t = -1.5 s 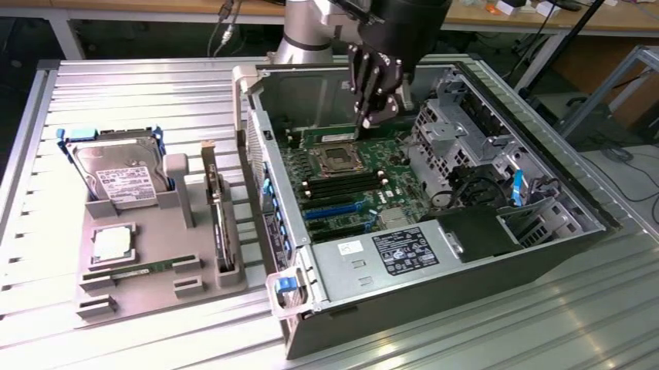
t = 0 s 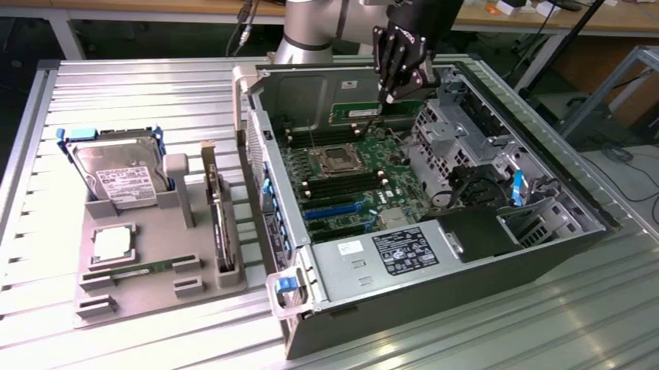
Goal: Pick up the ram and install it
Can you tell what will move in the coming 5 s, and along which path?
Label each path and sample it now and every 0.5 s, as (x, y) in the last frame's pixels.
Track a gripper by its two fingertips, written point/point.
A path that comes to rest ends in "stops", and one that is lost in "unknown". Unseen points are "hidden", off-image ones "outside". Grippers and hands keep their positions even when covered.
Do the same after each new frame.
green RAM stick: (376, 111) (374, 116) (372, 121) (370, 126) (369, 132) (366, 139) (364, 146) (361, 153) (359, 159) (356, 165) (351, 171)
gripper: (382, 109)/(383, 111) (382, 109)/(383, 111) (379, 117)/(380, 119) (375, 128)/(376, 130) (373, 133)/(374, 135) (371, 138)/(372, 140) (369, 145)/(370, 147) (367, 151)/(368, 153) (364, 159)/(365, 161) (359, 165)/(360, 167) (356, 169)/(356, 171)

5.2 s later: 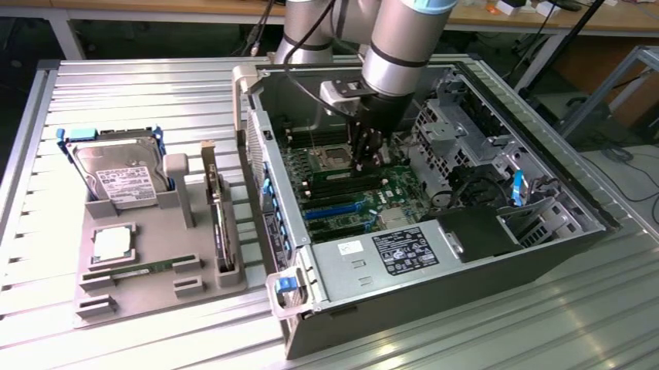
gripper: (354, 172)/(355, 174) (353, 176)/(354, 178) (353, 180)/(353, 182) (354, 180)/(355, 182) (355, 181)/(356, 183) (357, 181)/(357, 183) (356, 182)/(357, 184) (356, 183)/(357, 185) (356, 180)/(358, 185) (364, 159)/(364, 159) (363, 157)/(363, 157)

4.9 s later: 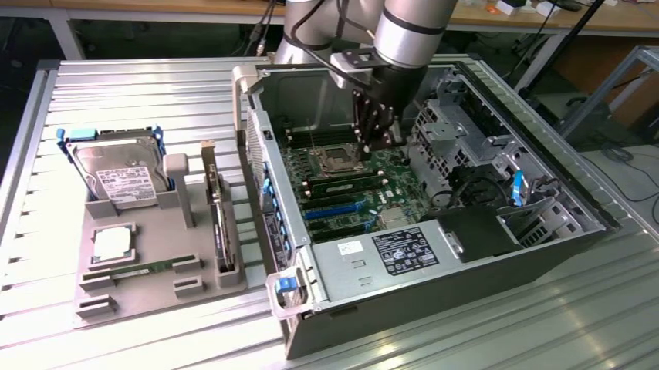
gripper: (363, 157)/(363, 158) (360, 156)/(360, 156) (361, 155)/(361, 155) (372, 154)/(372, 154) (378, 160)/(378, 160) (376, 168)/(376, 168) (378, 172)/(378, 172) (376, 174)/(376, 174) (362, 175)/(362, 175) (344, 175)/(345, 175) (328, 178)/(328, 178)

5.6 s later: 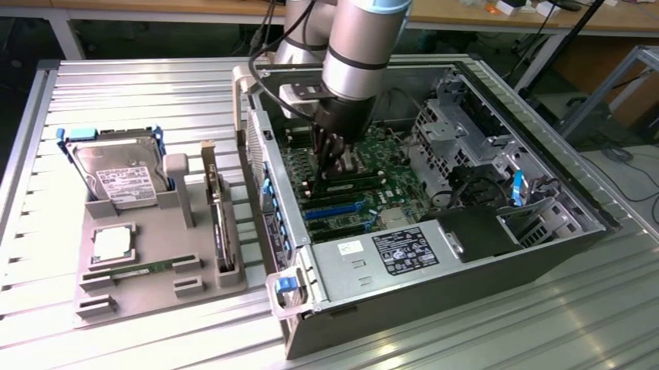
gripper: (322, 183)/(322, 183) (321, 184)/(321, 184) (335, 181)/(335, 181) (359, 177)/(359, 177) (378, 170)/(378, 170) (383, 157)/(383, 157) (389, 141)/(389, 141) (392, 132)/(392, 132) stops

